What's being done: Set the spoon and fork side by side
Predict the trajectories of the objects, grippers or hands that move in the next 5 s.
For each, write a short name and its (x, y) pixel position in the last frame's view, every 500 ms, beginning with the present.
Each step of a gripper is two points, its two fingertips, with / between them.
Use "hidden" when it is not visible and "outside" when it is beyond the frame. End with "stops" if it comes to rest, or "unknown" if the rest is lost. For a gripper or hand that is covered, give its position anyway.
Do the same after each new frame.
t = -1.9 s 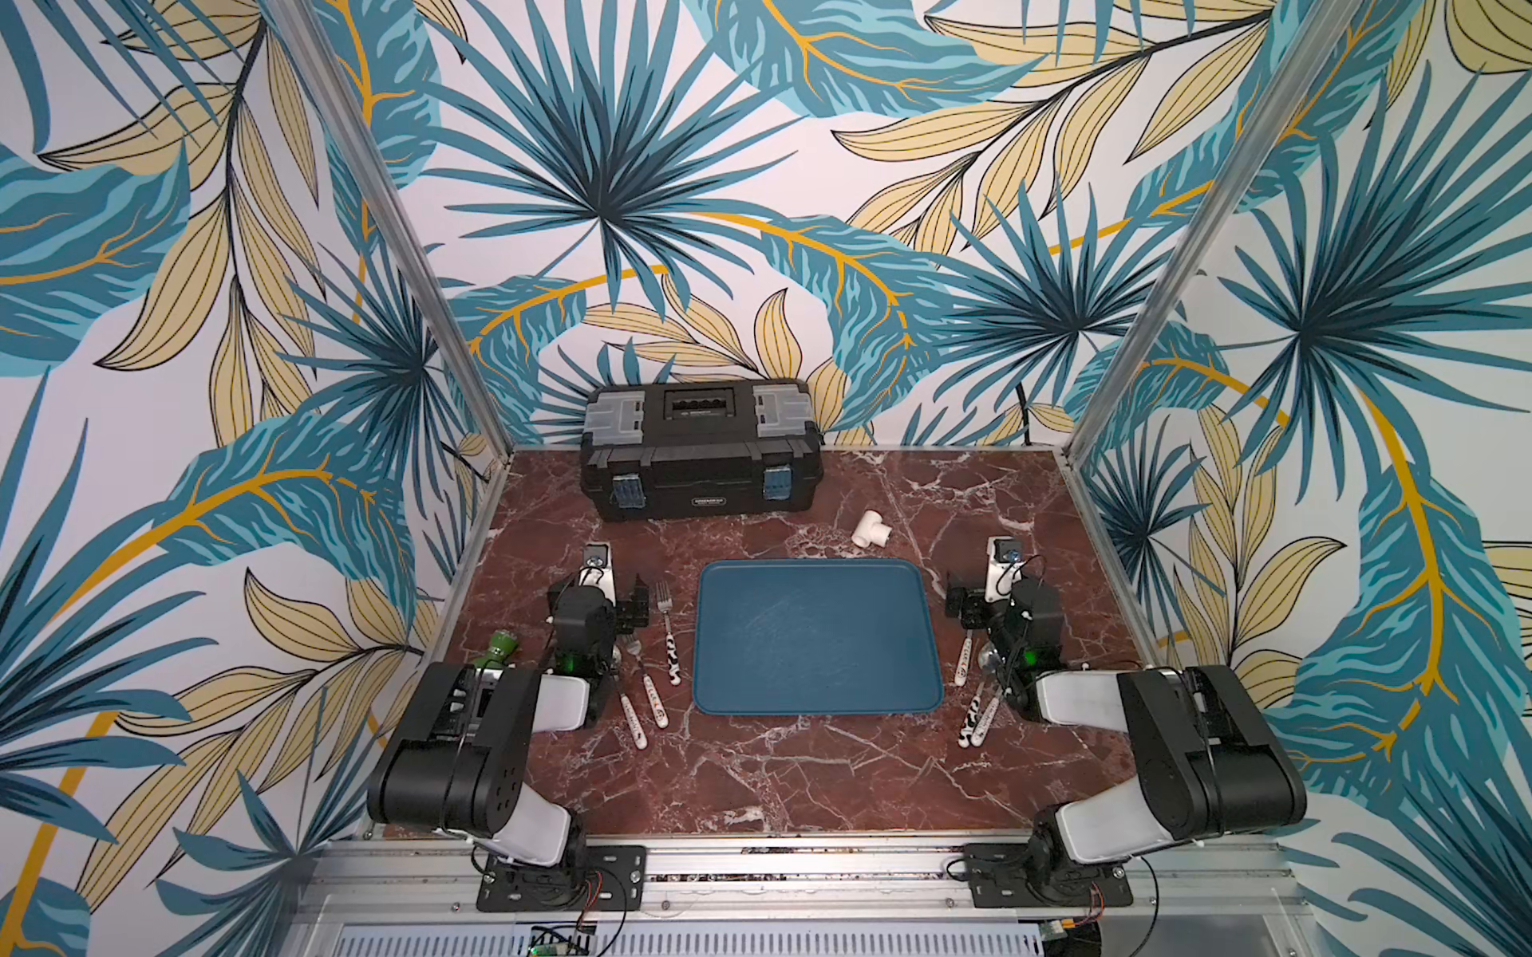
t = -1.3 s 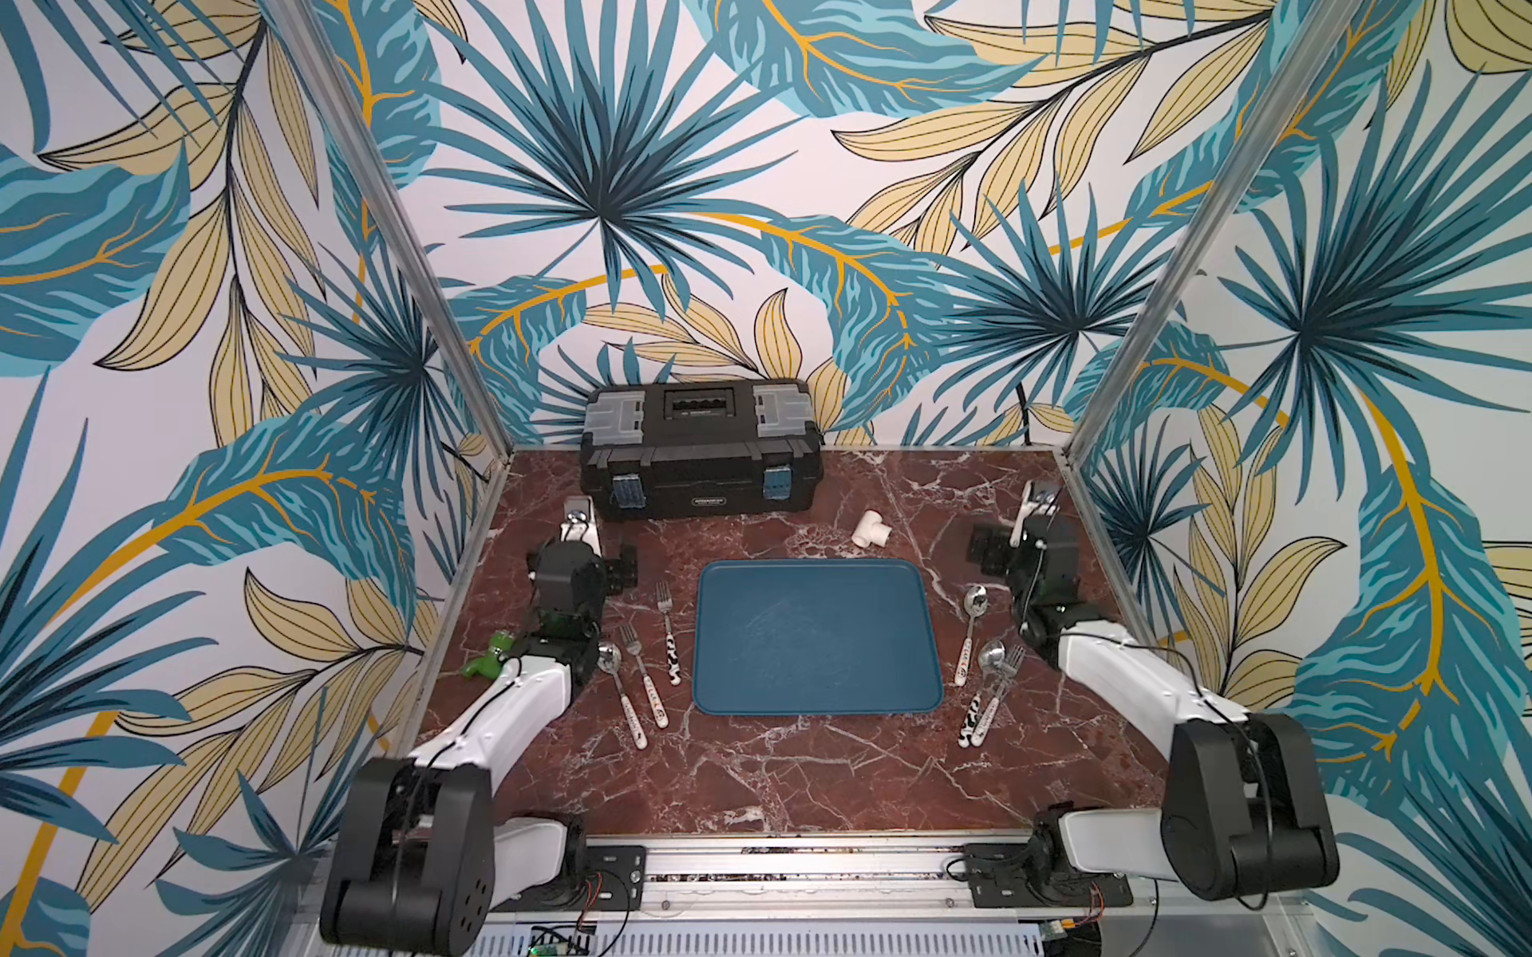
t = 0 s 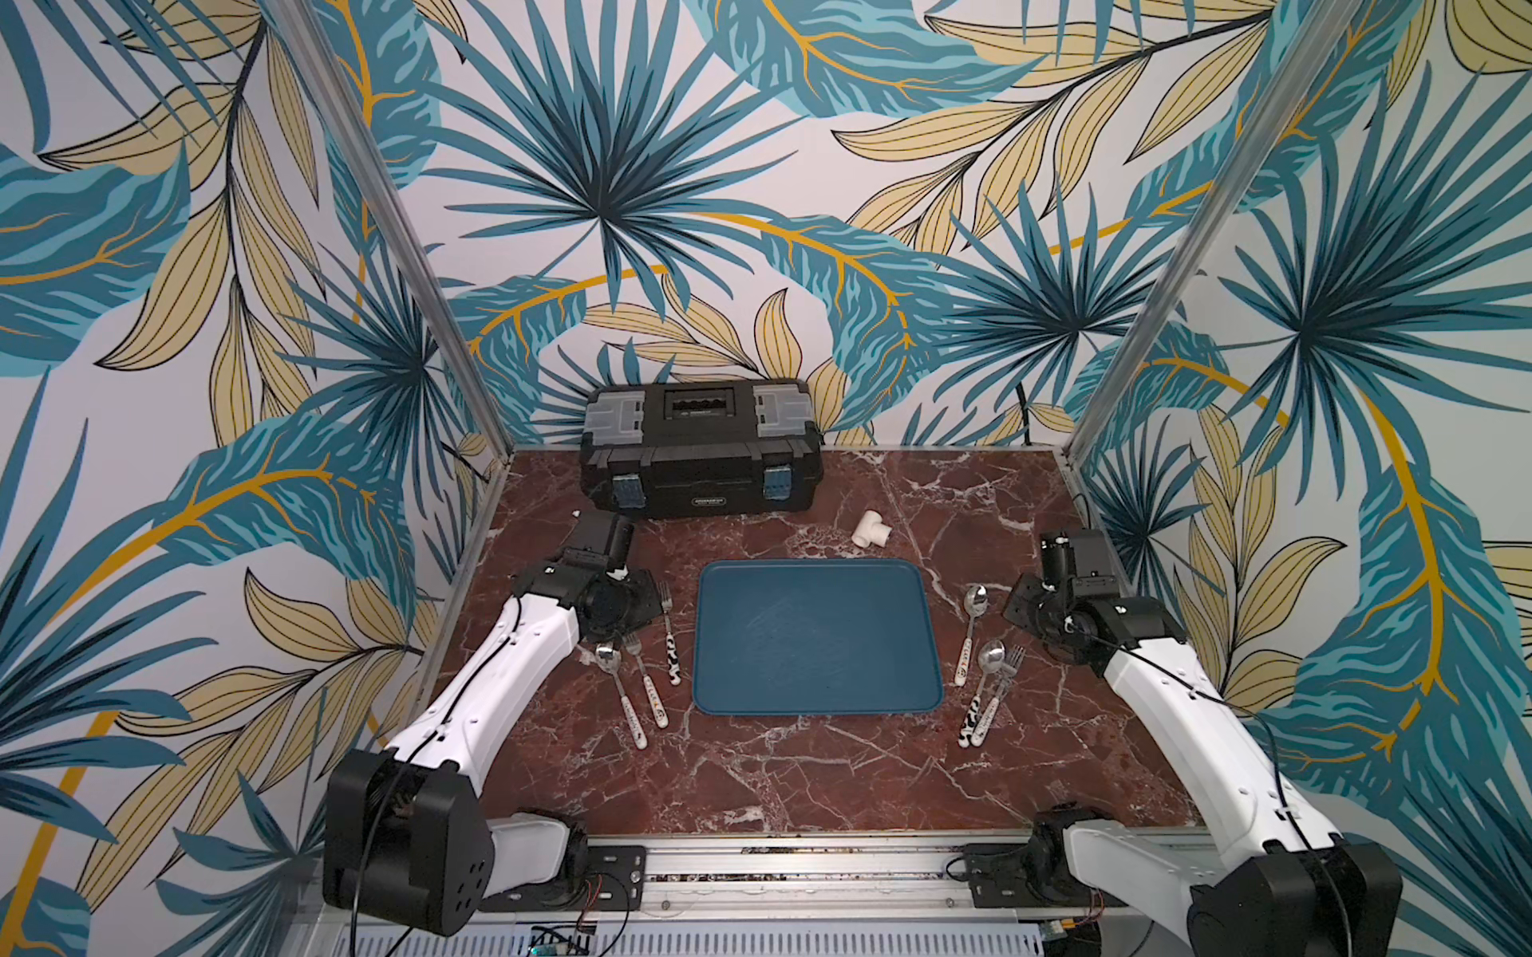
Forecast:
fork with black-and-white handle: (670, 644) (670, 644) (670, 644) (670, 644) (668, 644) (666, 644) (689, 622) (735, 634) (730, 644) stops
robot's left gripper: (643, 612)/(646, 611) (652, 659)/(675, 651) (663, 634)/(682, 628) (661, 640)/(680, 633) (663, 649)/(680, 643) (663, 649)/(669, 647) (686, 624)/(694, 623) (734, 641)/(741, 640) (729, 652)/(736, 652) stops

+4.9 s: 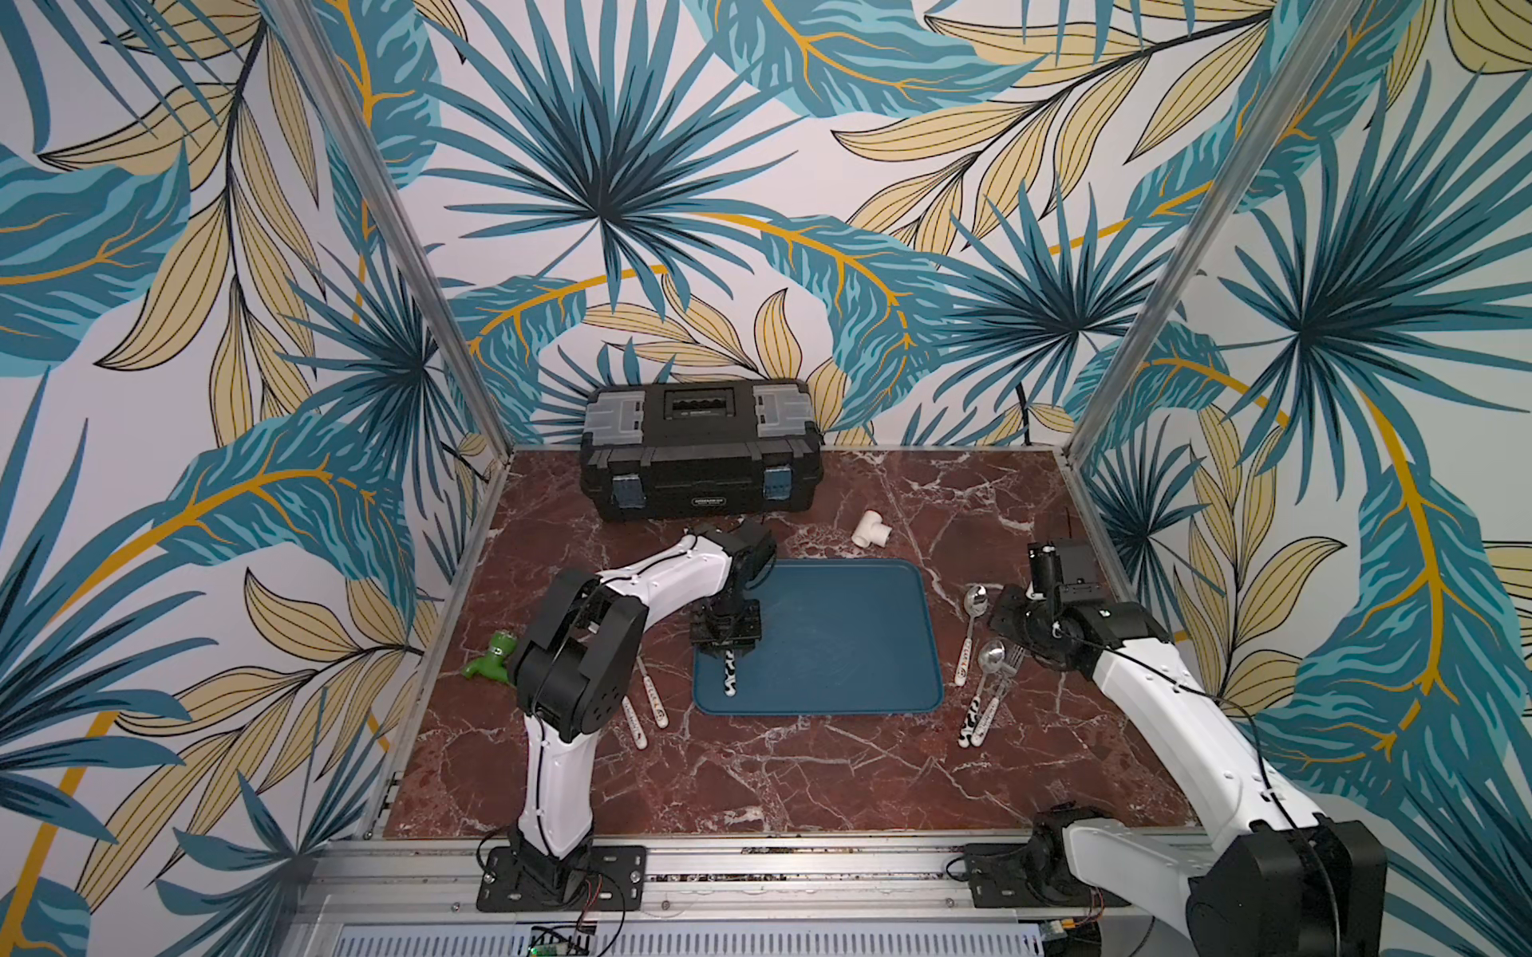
spoon with black-and-white handle: (979, 694) (979, 694) (979, 694) (979, 694) (979, 694) (981, 694) (869, 661) (771, 653) (765, 650) stops
robot's left gripper: (722, 656)/(743, 654) (709, 593)/(736, 591) (680, 626)/(709, 622) (687, 628)/(716, 624) (690, 629)/(719, 626) (690, 630)/(718, 626) (664, 614)/(691, 609) (647, 626)/(675, 620) (642, 636)/(669, 629) stops
robot's right gripper: (994, 612)/(1020, 624) (998, 633)/(1017, 642) (975, 693)/(995, 700) (971, 704)/(990, 711) (967, 700)/(982, 705) (972, 699)/(979, 701) (895, 643)/(902, 644) (766, 657)/(773, 657) (753, 652)/(760, 651) stops

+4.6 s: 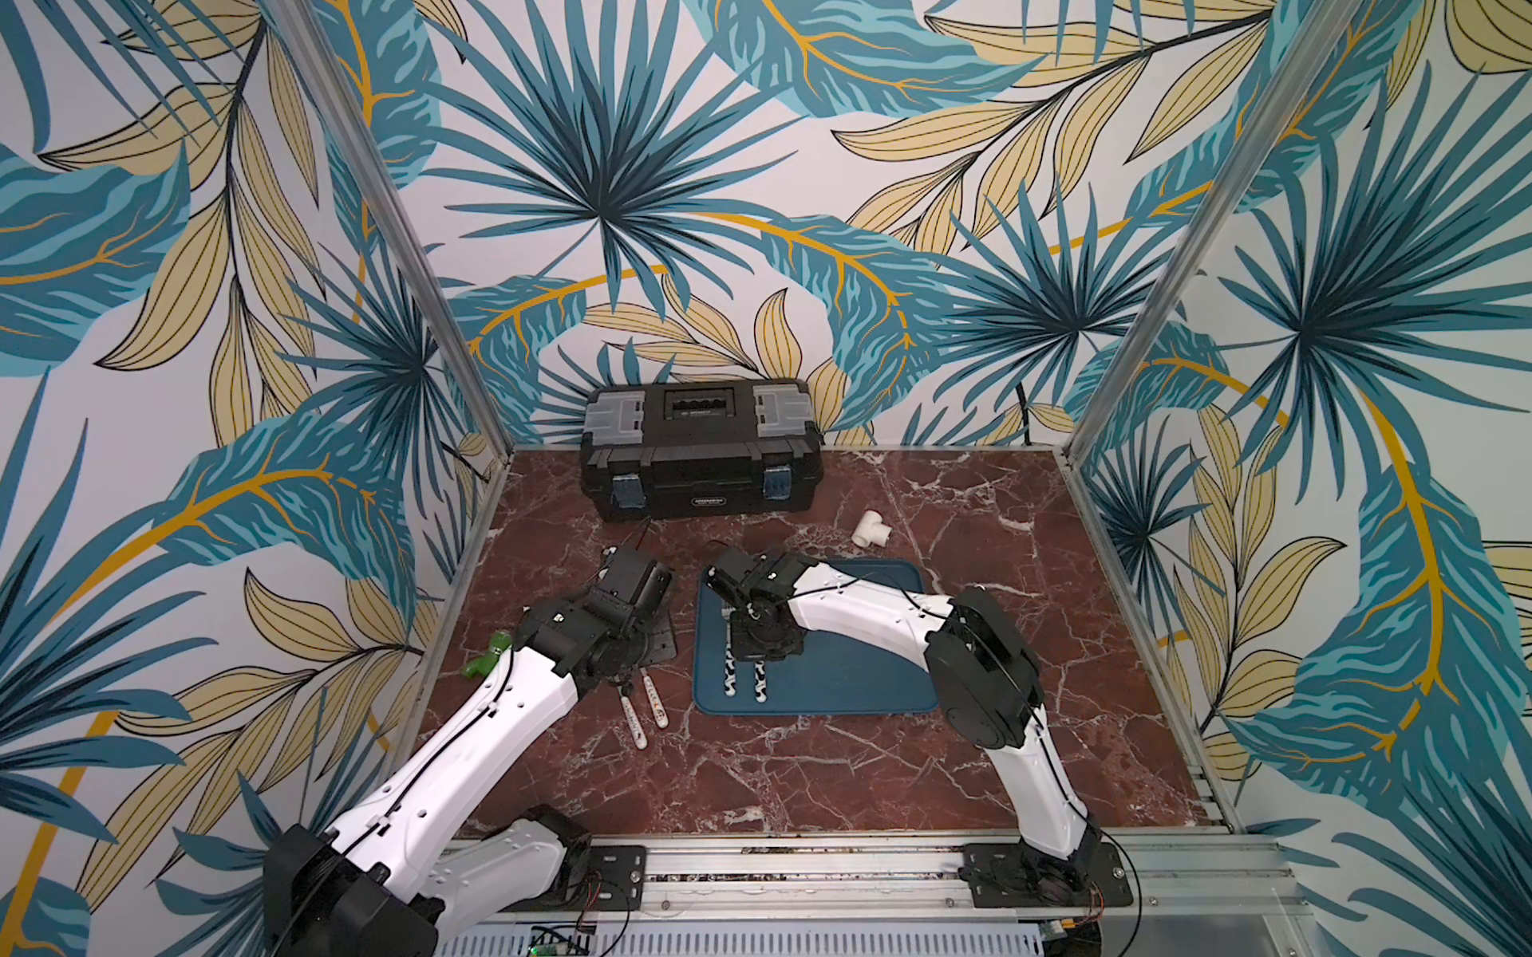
robot's left gripper: (636, 643)/(663, 636) (637, 644)/(664, 637) (636, 644)/(664, 636) (635, 644)/(664, 636) (629, 646)/(661, 637) (623, 643)/(624, 642) (625, 668)/(648, 656) stops
robot's right gripper: (755, 652)/(761, 652) (750, 649)/(757, 649) (749, 650)/(762, 649) (748, 649)/(764, 649) (746, 642)/(763, 641) (858, 588)/(859, 588) (973, 643)/(999, 653) (993, 706)/(1018, 719) (987, 708)/(1000, 715) stops

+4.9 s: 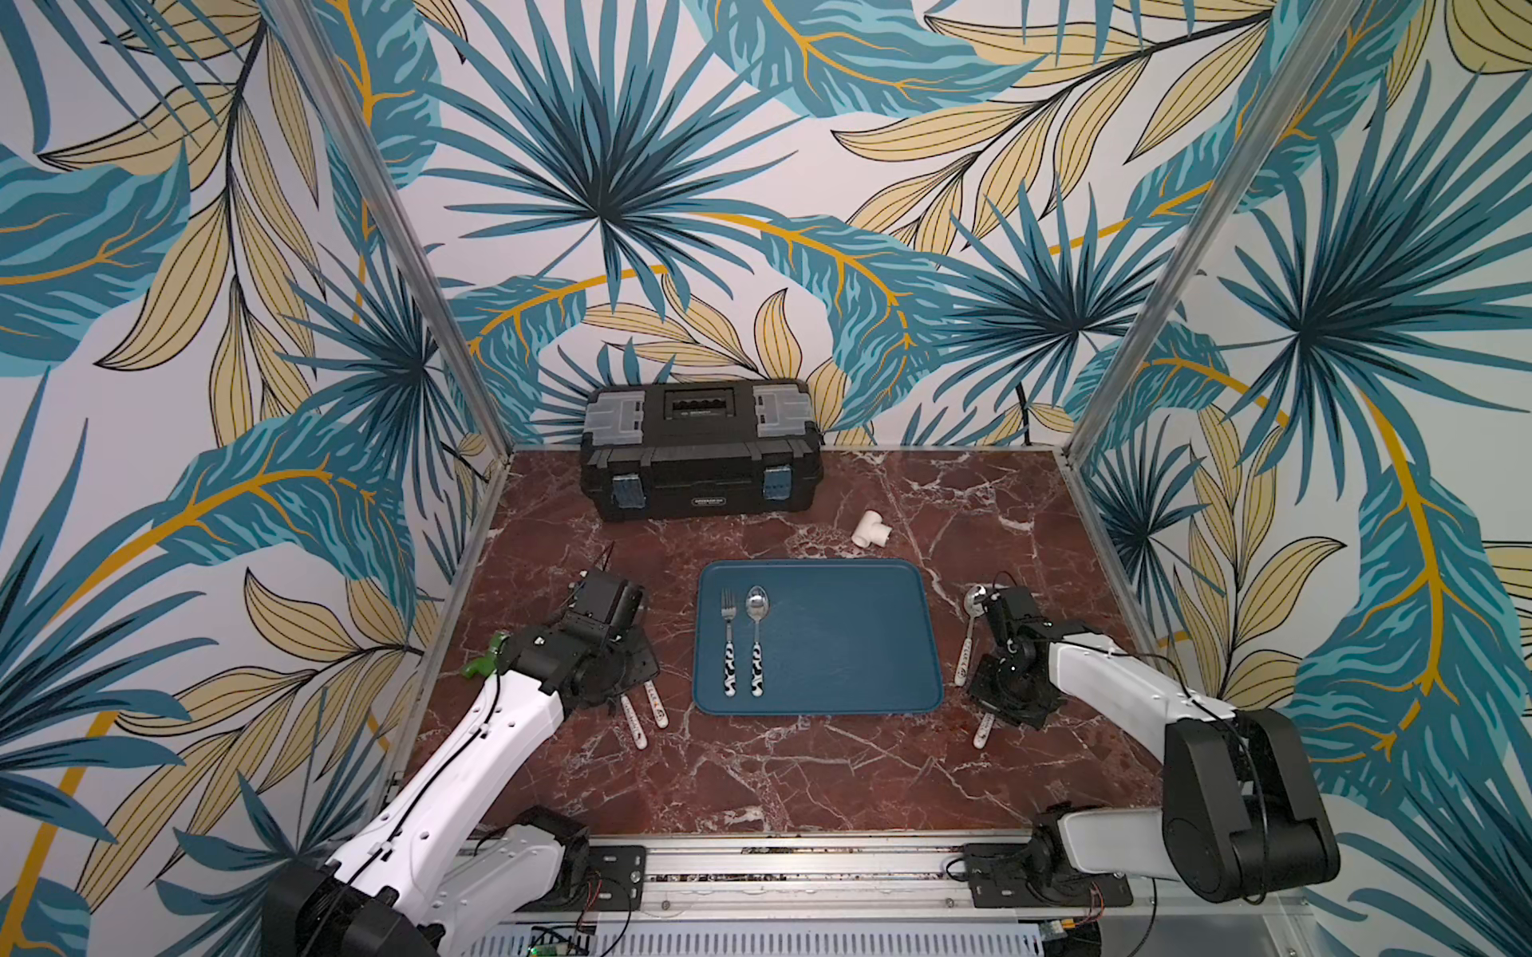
fork with white handle: (996, 701) (974, 629) (835, 627) (809, 636) stops
robot's left gripper: (620, 675)/(648, 660) (620, 675)/(648, 660) (618, 673)/(648, 657) (618, 672)/(648, 655) (619, 670)/(649, 654) (619, 669)/(650, 653) (619, 669)/(649, 652) (602, 678)/(633, 659) (605, 720)/(630, 703) (617, 721)/(642, 706) (620, 722)/(638, 711)
robot's right gripper: (988, 709)/(995, 713) (967, 631)/(975, 634) (830, 637)/(837, 637) (802, 648)/(810, 648) (797, 652)/(805, 652) (797, 656)/(806, 656) (789, 653)/(808, 653) (784, 642)/(809, 642) (821, 598)/(850, 599) (860, 631)/(889, 631) (865, 636)/(894, 636)

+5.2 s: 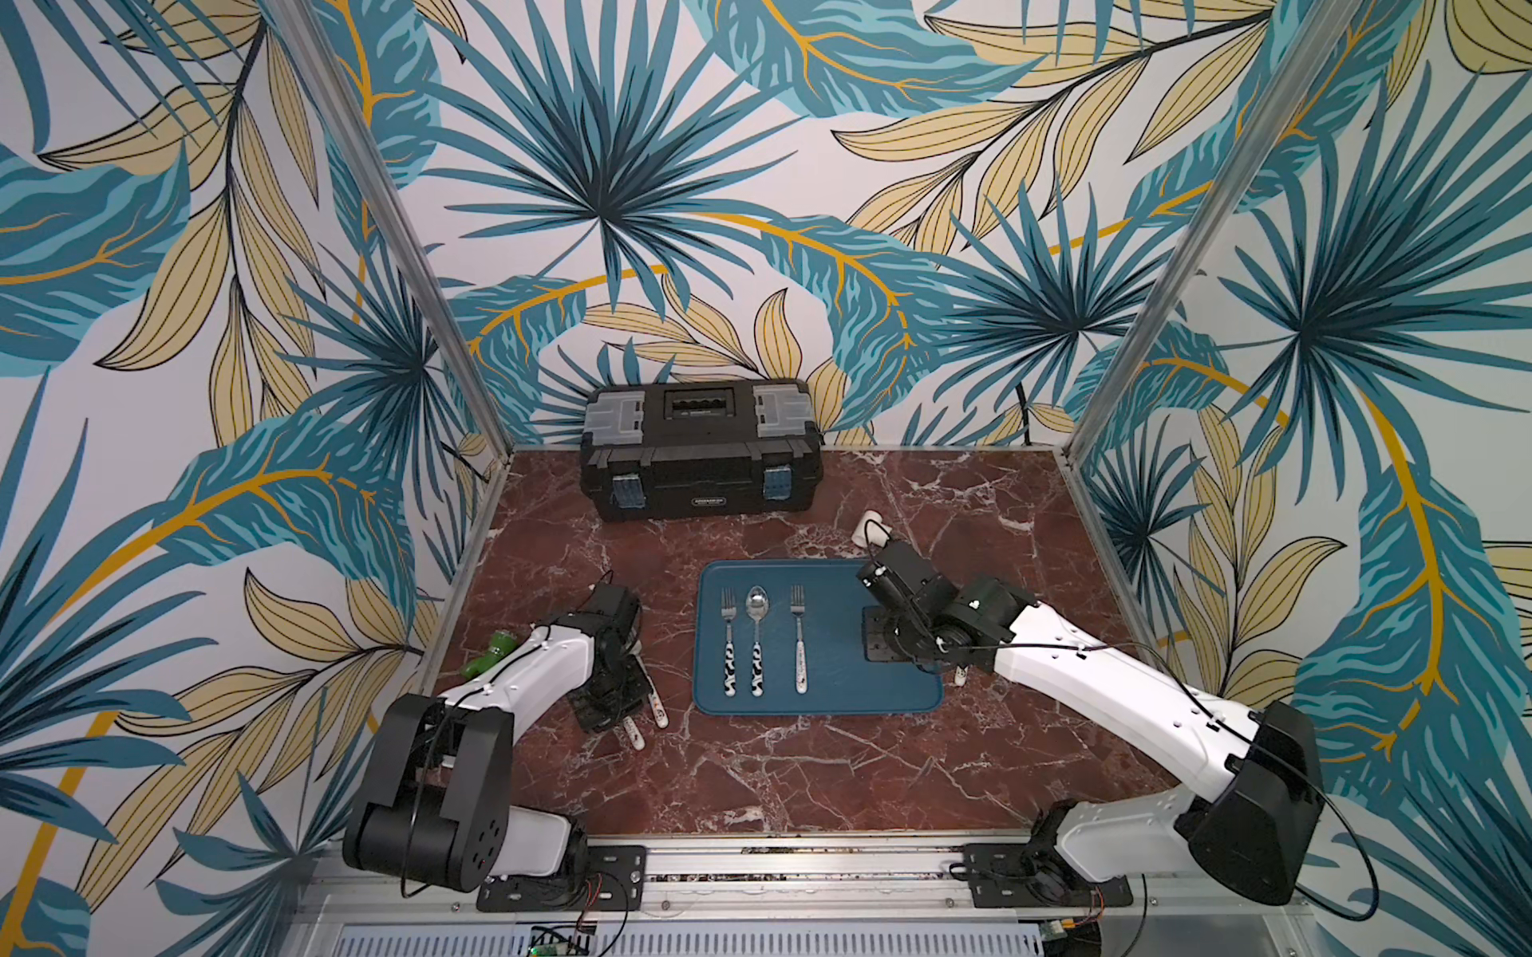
spoon with white handle: (618, 696) (610, 699) (718, 636) (818, 634) stops
robot's left gripper: (622, 720)/(631, 715) (613, 719)/(621, 714) (719, 650)/(728, 649) (831, 656)/(839, 655) (831, 657)/(839, 657) (825, 662)/(833, 661) (826, 662)/(833, 661) (827, 661)/(836, 661) (824, 663)/(840, 662) (825, 640)/(848, 639) (705, 638)/(733, 631)
robot's right gripper: (865, 636)/(893, 635) (863, 636)/(891, 636) (911, 627)/(940, 630) (950, 642)/(980, 647) (958, 649)/(988, 655) (957, 651)/(986, 657) (952, 649)/(981, 655) (950, 649)/(983, 656) (948, 649)/(985, 657) (948, 649)/(988, 657) (963, 647)/(1004, 658)

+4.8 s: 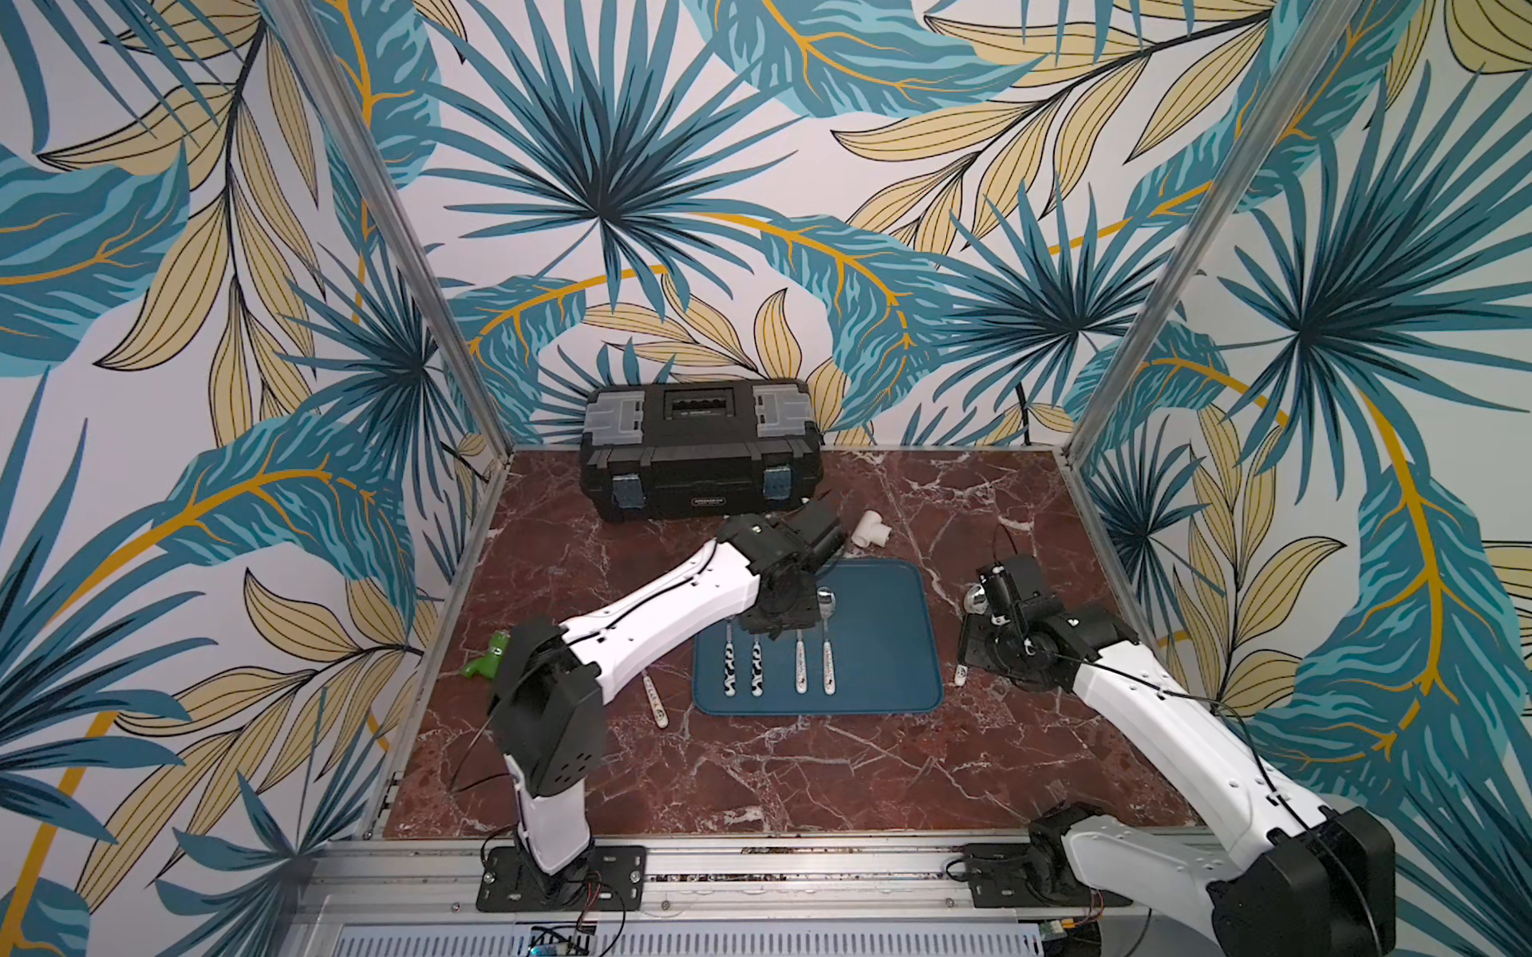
fork with cream patterned handle: (649, 684) (649, 684) (649, 684) (651, 684) (639, 684) (813, 635) (865, 637) stops
robot's left gripper: (769, 621)/(797, 618) (650, 679)/(675, 669) (638, 703)/(661, 692) (649, 694)/(659, 690) (636, 695)/(644, 692) (811, 637)/(819, 637) (869, 659)/(877, 658) stops

